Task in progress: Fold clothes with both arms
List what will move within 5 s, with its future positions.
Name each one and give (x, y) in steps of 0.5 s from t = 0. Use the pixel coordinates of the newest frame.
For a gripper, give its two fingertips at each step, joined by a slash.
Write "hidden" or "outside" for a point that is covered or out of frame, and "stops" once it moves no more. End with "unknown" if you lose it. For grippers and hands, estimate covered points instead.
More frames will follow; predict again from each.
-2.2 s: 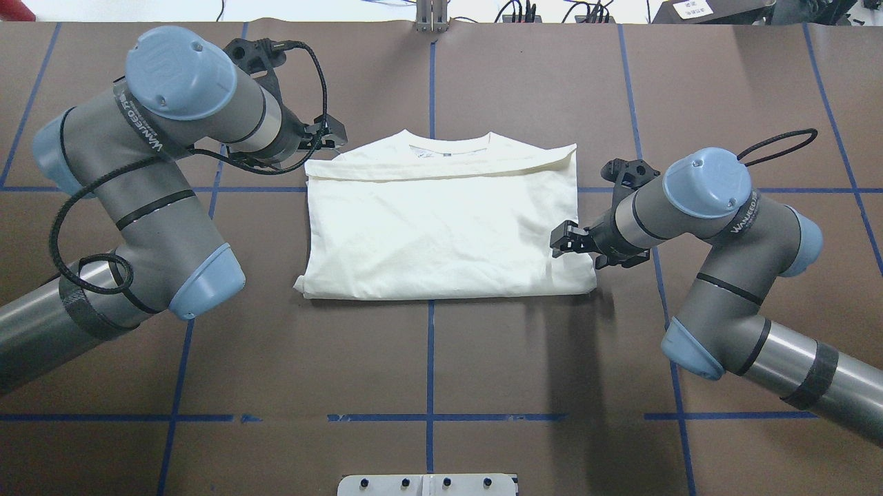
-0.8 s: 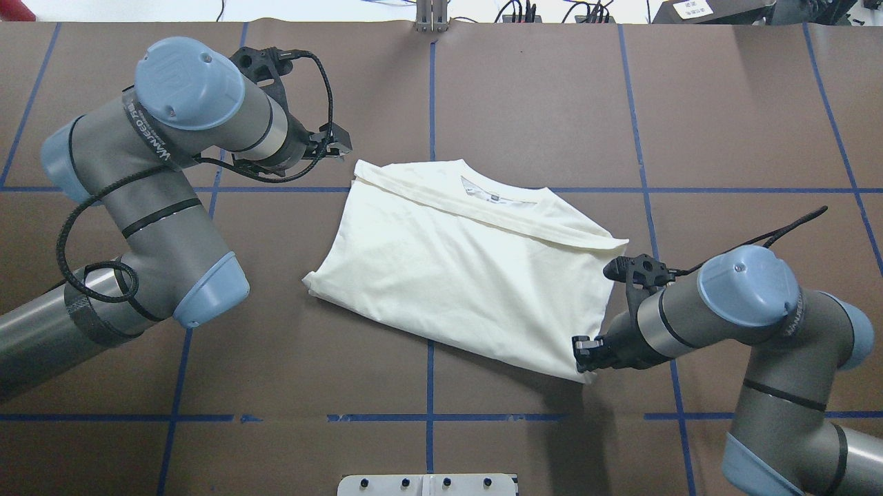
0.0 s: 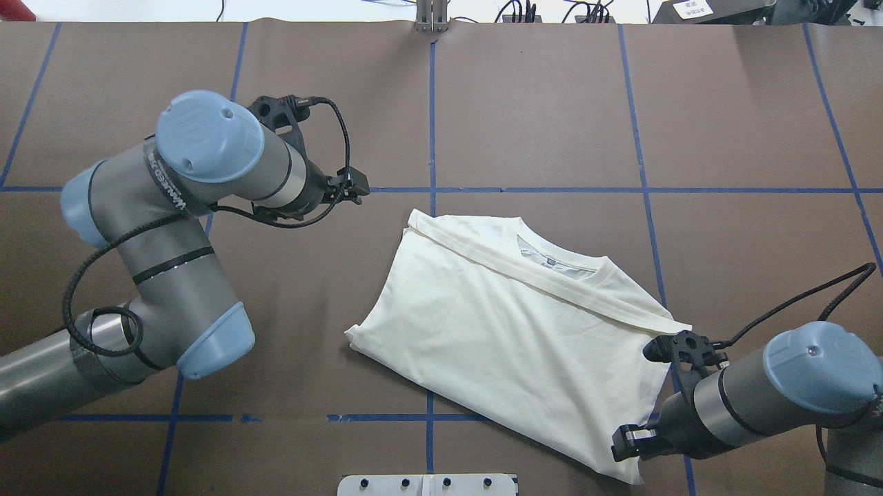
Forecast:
white T-shirt: (517, 335) (517, 335) (517, 335) (517, 335) (517, 335) (509, 329) (468, 293) (447, 266) (436, 243) (430, 233) (430, 233)
robot's left gripper: (305, 218)/(358, 203) (341, 329)/(390, 308) (348, 356)/(391, 337) (345, 345)/(384, 328) (359, 339)/(368, 335) (354, 304)/(356, 303) (337, 195)/(338, 195) (364, 123)/(365, 122) (358, 110)/(365, 107) (313, 105)/(351, 96) (273, 121)/(327, 116)
robot's right gripper: (616, 451)/(636, 450) (592, 361)/(643, 366) (588, 337)/(638, 343) (586, 335)/(636, 341) (586, 335)/(636, 341) (587, 333)/(637, 339) (591, 324)/(641, 331) (594, 308)/(644, 318) (585, 297)/(634, 307) (559, 286)/(610, 295) (491, 299)/(547, 299)

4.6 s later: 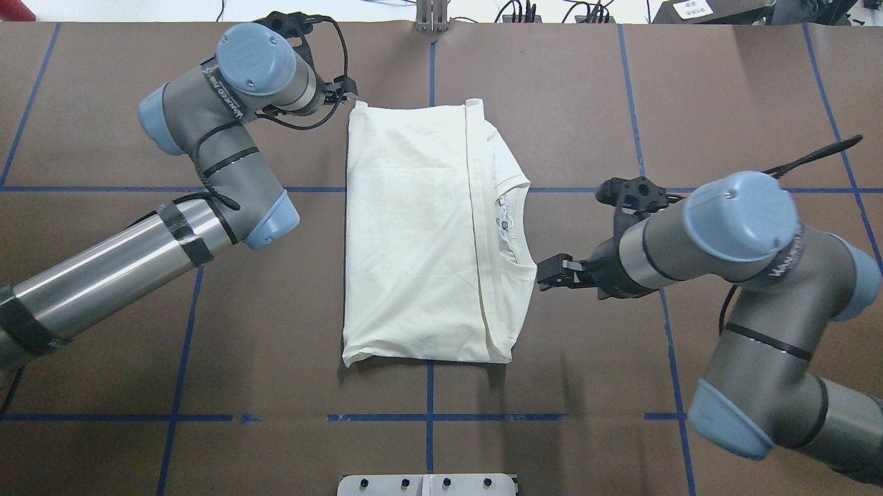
robot's left gripper: (300, 109)/(344, 100) (266, 127)/(322, 122) (261, 141)/(318, 136) (264, 146)/(321, 141) (268, 153)/(324, 148) (274, 168)/(330, 163) stops
robot's right gripper: (544, 285)/(597, 293) (480, 308)/(535, 306) (478, 332)/(531, 325) (486, 337)/(537, 330) (493, 337)/(544, 329) (500, 333)/(551, 325) (498, 329)/(550, 322) (502, 327)/(553, 319) (513, 323)/(564, 315) (539, 315)/(592, 306) (518, 280)/(571, 271)

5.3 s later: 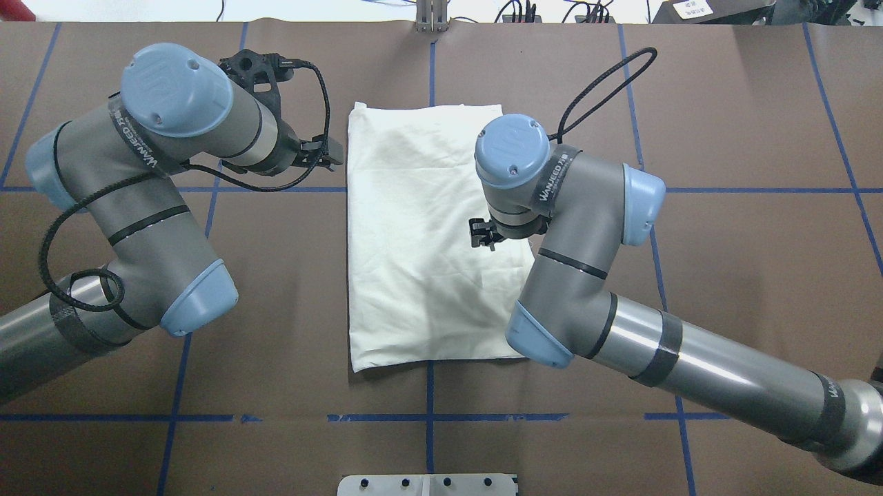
robot's left gripper: (276, 169)/(331, 165) (276, 190)/(329, 180) (320, 299)/(364, 267) (333, 361)/(375, 324) (338, 378)/(378, 343) (345, 384)/(382, 353) (345, 374)/(379, 346) (346, 371)/(376, 346) (355, 367)/(374, 352) (363, 360)/(364, 360) (359, 364)/(360, 364)
robot's right gripper: (496, 246)/(547, 236) (480, 229)/(532, 220) (482, 237)/(536, 229) (483, 237)/(538, 231) (484, 237)/(539, 232) (485, 237)/(540, 232) (485, 237)/(540, 232) (486, 237)/(541, 232) (489, 238)/(544, 233) (491, 239)/(546, 234) (487, 263)/(544, 271)

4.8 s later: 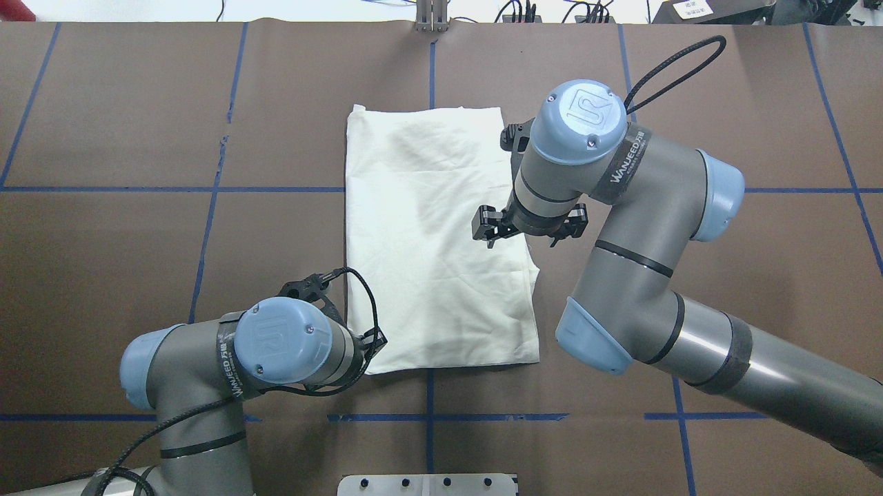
white T-shirt: (436, 241) (436, 244) (436, 244) (436, 244) (436, 244) (436, 244) (436, 244) (436, 245) (436, 246) (436, 254) (431, 276)
robot's right gripper: (491, 245)/(547, 244) (477, 292)/(531, 310) (470, 321)/(518, 350) (481, 331)/(528, 358) (485, 333)/(531, 360) (487, 339)/(534, 367) (491, 342)/(537, 369) (494, 345)/(531, 367) (497, 348)/(518, 361) (501, 347)/(502, 347) (494, 342)/(496, 343)

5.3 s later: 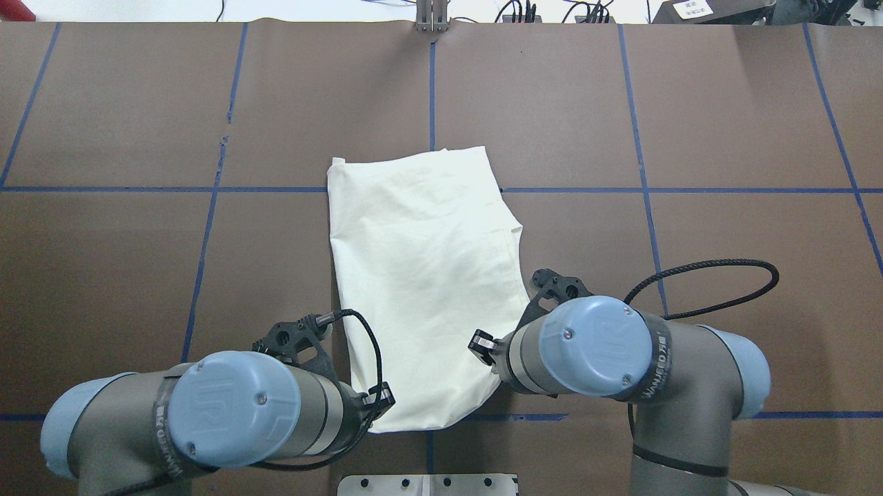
white T-shirt: (428, 289) (424, 312) (422, 277) (421, 258) (419, 244) (418, 238) (418, 238) (418, 238) (418, 242) (418, 250) (416, 260)
robot's left gripper: (366, 418)/(367, 418) (362, 439)/(363, 438) (335, 331)/(336, 330) (339, 225)/(340, 224) (314, 180)/(329, 173) (309, 179)/(356, 158) (331, 209)/(373, 188) (348, 242)/(388, 221) (357, 280)/(399, 262) (358, 317)/(402, 302) (374, 352)/(418, 338)
robot's right gripper: (498, 368)/(499, 369) (495, 391)/(497, 392) (474, 290)/(476, 291) (452, 201)/(453, 201) (460, 172)/(472, 180) (455, 132)/(498, 158) (492, 105)/(539, 131) (517, 93)/(567, 119) (522, 89)/(571, 115) stops

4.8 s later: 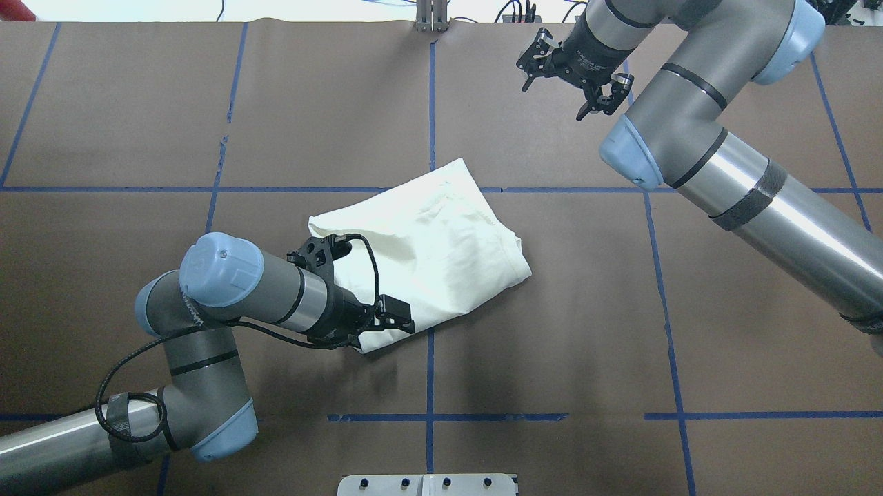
robot's left gripper: (368, 340)/(412, 326) (360, 359)/(405, 347) (252, 291)/(300, 286) (67, 138)/(125, 150) outside outside outside outside outside stops
robot's right gripper: (527, 90)/(576, 115) (533, 90)/(582, 115) (599, 92)/(651, 108) (720, 98)/(775, 98) (863, 132)/outside outside outside outside outside outside outside

